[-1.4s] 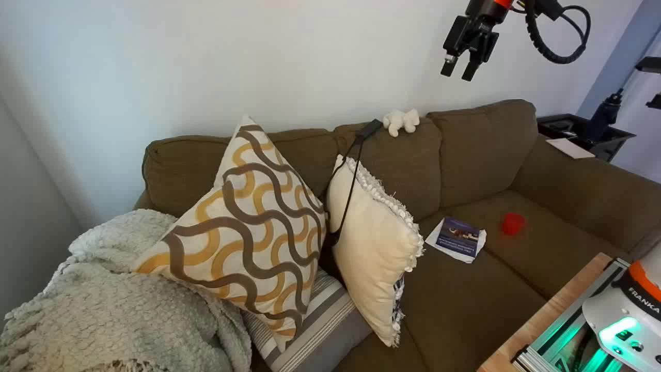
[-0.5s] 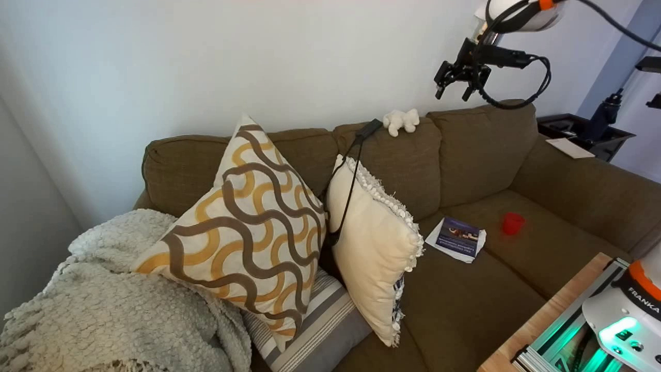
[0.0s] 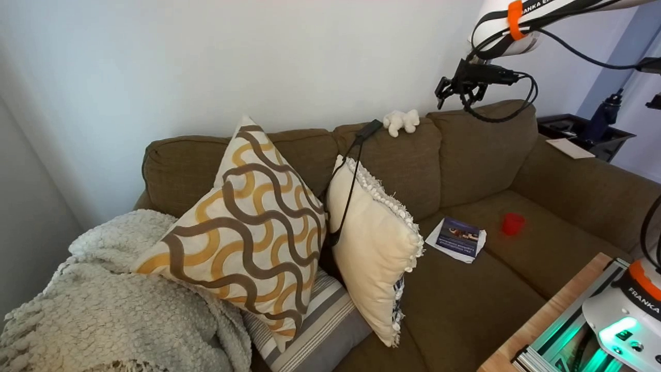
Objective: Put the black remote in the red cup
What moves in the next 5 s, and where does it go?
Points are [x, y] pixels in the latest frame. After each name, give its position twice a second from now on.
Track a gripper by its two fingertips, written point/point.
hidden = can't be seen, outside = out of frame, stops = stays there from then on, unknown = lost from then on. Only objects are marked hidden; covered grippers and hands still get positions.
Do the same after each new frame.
black remote: [369, 129] [369, 129] [369, 129] [369, 129] [369, 129] [369, 129] [368, 128] [366, 122] [372, 101] [396, 91] [414, 93]
gripper: [465, 110]/[440, 109] [448, 111]/[424, 106] [420, 121]/[399, 113] [414, 118]/[395, 109] [392, 127]/[376, 115] [379, 130]/[363, 117] [375, 135]/[363, 126] [371, 132]/[362, 126] [371, 105]/[363, 98] [406, 92]/[397, 86] [430, 91]/[422, 85]

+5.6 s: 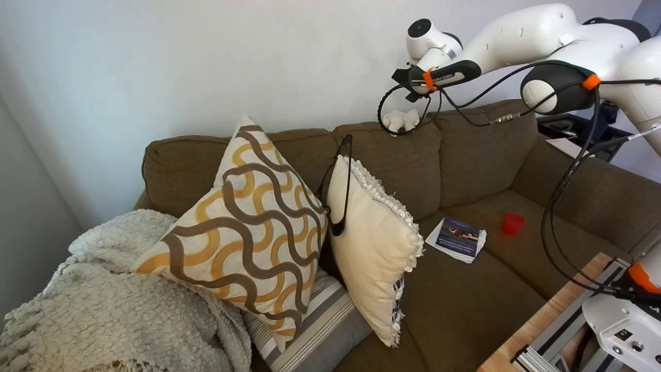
black remote: [418, 94] [455, 104] [497, 143] [531, 179] [519, 182] [537, 199] [530, 204] [522, 207] [518, 212] [516, 217] [514, 219]
gripper: [429, 91]/[421, 86] [461, 102]/[453, 97] [513, 134]/[505, 130] [551, 178]/[542, 176] [537, 176]/[528, 172] [556, 184]/[544, 179] [551, 179]/[540, 174] [543, 195]/[534, 188] [531, 207]/[524, 200] [536, 212]/[529, 205] [533, 213]/[527, 206]

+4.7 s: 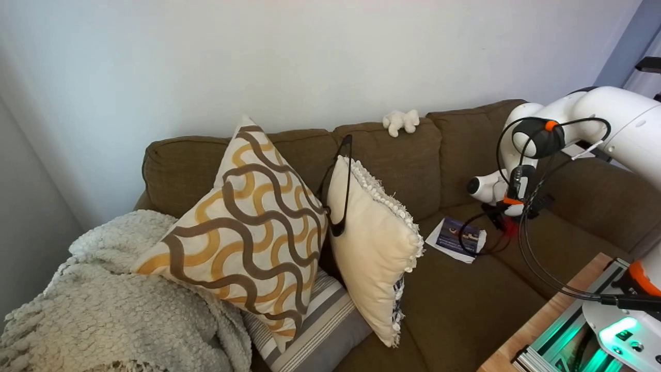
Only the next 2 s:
black remote: [515, 218] [512, 220] [519, 223] [526, 225] [532, 227]
red cup: [512, 226] [510, 226] [516, 226] [522, 226] [527, 226]
gripper: [536, 214]/[529, 207] [531, 213]/[524, 206] [528, 219]/[520, 212] [533, 222]/[519, 209] [527, 205]/[513, 192]

